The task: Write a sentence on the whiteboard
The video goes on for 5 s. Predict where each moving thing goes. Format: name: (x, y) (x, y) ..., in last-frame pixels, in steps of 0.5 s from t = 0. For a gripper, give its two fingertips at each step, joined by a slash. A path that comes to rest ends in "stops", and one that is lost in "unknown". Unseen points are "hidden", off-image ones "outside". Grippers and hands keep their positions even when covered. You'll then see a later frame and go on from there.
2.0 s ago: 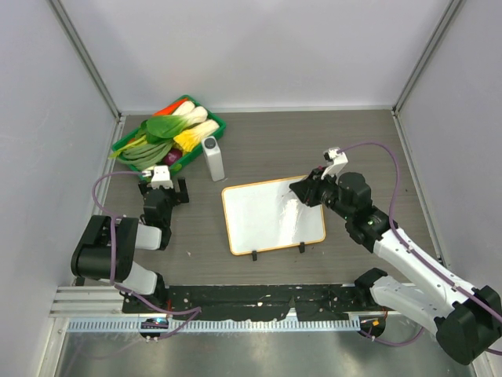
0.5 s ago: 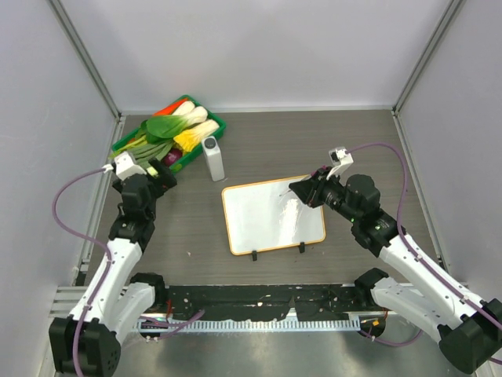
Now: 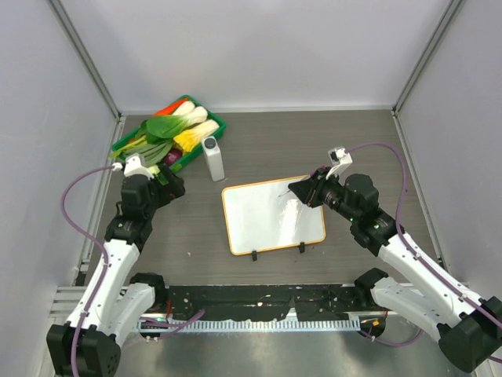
white marker with magenta cap: (301, 181) (298, 182) (291, 185) (280, 190) (274, 189) (267, 189) (265, 188) (264, 187) (261, 187) (258, 188) (254, 191)
robot's left gripper: (157, 191)/(181, 179) (173, 195)/(196, 184) (182, 200)/(204, 190) (190, 202)/(210, 193) (208, 201)/(222, 195) (217, 196)/(229, 193) (224, 198)/(234, 196) (228, 201)/(236, 202) (230, 198)/(235, 199) (234, 200)/(235, 200) (234, 200)/(235, 200)
robot's right gripper: (290, 185)/(293, 185) (287, 186)/(290, 186) (283, 187)/(286, 187) (262, 197)/(265, 196) (253, 195)/(256, 193) (253, 195)/(256, 193) (253, 194)/(256, 193) (253, 194)/(257, 193) (250, 194)/(253, 193) (245, 196)/(248, 194) (242, 199)/(245, 196)

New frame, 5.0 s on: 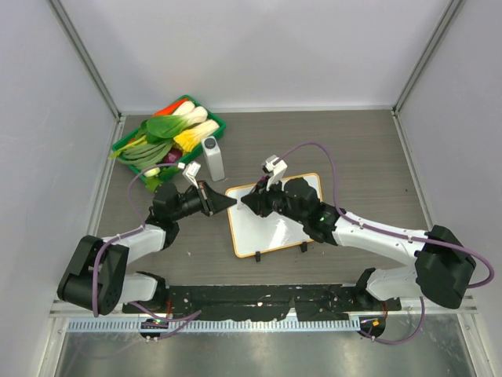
white marker with magenta cap: (253, 191) (252, 190) (252, 187) (252, 184) (254, 187) (256, 191) (256, 188) (255, 183) (255, 179) (268, 181) (271, 184)
robot's left gripper: (234, 200)/(235, 200) (234, 201)/(234, 201) (234, 201)/(234, 201) (234, 201)/(234, 201) (233, 202)/(234, 202) (233, 202)/(234, 202) (233, 202)/(234, 202) (233, 202)/(234, 202) (233, 202)/(234, 202) (229, 201)/(233, 201) (209, 195)/(224, 198)
robot's right gripper: (242, 199)/(245, 197) (242, 197)/(246, 195) (243, 191)/(247, 189) (243, 187)/(247, 185) (247, 192)/(250, 190) (248, 196)/(252, 195) (248, 193)/(251, 191) (248, 188)/(252, 186) (249, 182)/(253, 181) (259, 186)/(263, 184) (262, 187)/(266, 185)

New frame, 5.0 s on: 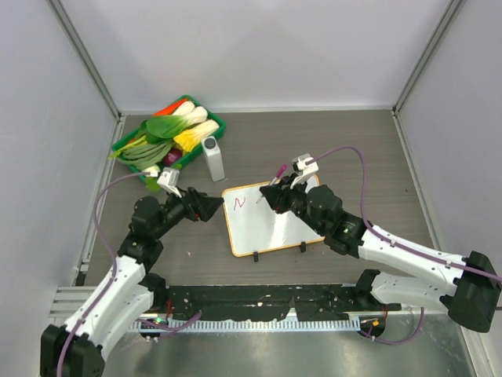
white marker with magenta cap: (271, 184) (277, 179) (282, 176) (279, 174) (278, 177) (281, 184) (281, 188) stops
robot's left gripper: (207, 194)/(222, 198) (240, 184)/(252, 194) (263, 194)/(267, 198) (261, 198)/(262, 198) (259, 201)/(259, 201) (260, 208)/(260, 209) (261, 210)/(261, 211) (262, 211)/(262, 211) (247, 194)/(258, 207) (209, 203)/(225, 199) (229, 197)/(234, 196)
robot's right gripper: (262, 188)/(266, 186) (263, 184)/(265, 184) (268, 183)/(269, 182) (268, 188)/(277, 185) (270, 198)/(274, 190) (266, 200)/(267, 194) (265, 200)/(265, 197) (261, 202)/(262, 201) (267, 197)/(268, 195) (277, 194)/(279, 193) (271, 197)/(273, 196)

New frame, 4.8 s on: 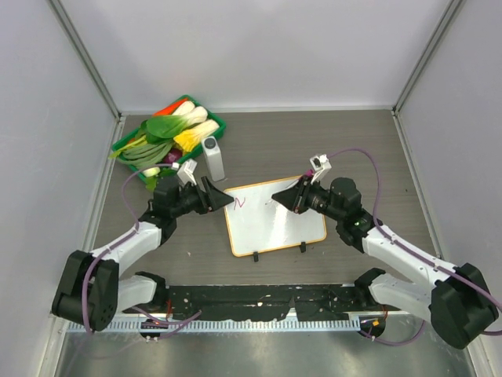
white marker with magenta cap: (289, 187) (274, 187) (265, 189) (264, 189) (263, 189) (262, 189) (262, 189) (262, 189) (263, 187) (262, 189) (263, 191)
robot's left gripper: (223, 200)/(233, 198) (234, 197)/(235, 197) stops
robot's right gripper: (273, 196)/(275, 196) (255, 197)/(258, 195) (256, 196)/(259, 195) (252, 198)/(255, 197) (252, 196)/(255, 195) (252, 197)/(255, 195) (251, 198)/(254, 197) (253, 197)/(256, 196) (254, 194)/(257, 193) (252, 196)/(255, 195) (253, 201)/(256, 200)

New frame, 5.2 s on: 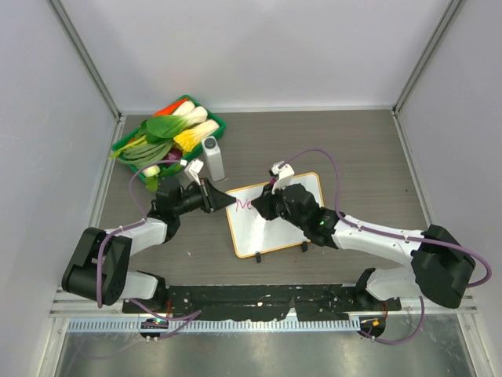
white marker with magenta cap: (264, 192) (265, 191) (267, 188) (268, 187) (271, 183) (267, 186) (266, 188) (266, 188) (269, 192) (270, 189) (270, 187)
robot's right gripper: (254, 201)/(257, 200) (255, 198)/(258, 197) (258, 195)/(261, 194) (258, 196)/(261, 195) (260, 192)/(263, 191) (256, 196)/(259, 195) (256, 194)/(259, 193) (256, 194)/(259, 193) (258, 202)/(261, 200) (259, 195)/(263, 194) (259, 194)/(263, 193)

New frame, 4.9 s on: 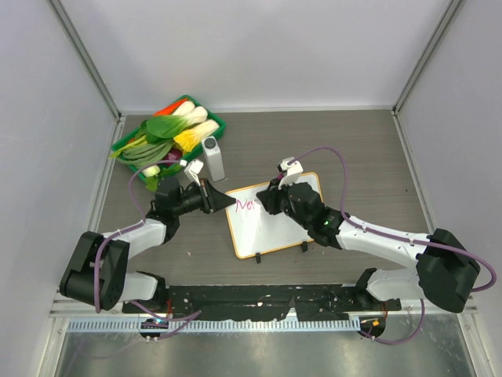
white marker with magenta cap: (270, 187) (272, 190) (274, 190) (275, 187) (279, 186) (280, 187) (281, 187) (282, 185) (280, 185) (279, 185) (281, 189)
robot's right gripper: (259, 193)/(262, 192) (262, 199)/(265, 198) (263, 198)/(266, 197) (262, 193)/(265, 192) (269, 190)/(272, 189) (268, 194)/(272, 193) (271, 191)/(274, 191) (271, 191)/(274, 190) (268, 192)/(271, 191) (267, 192)/(270, 191) (269, 196)/(272, 195)

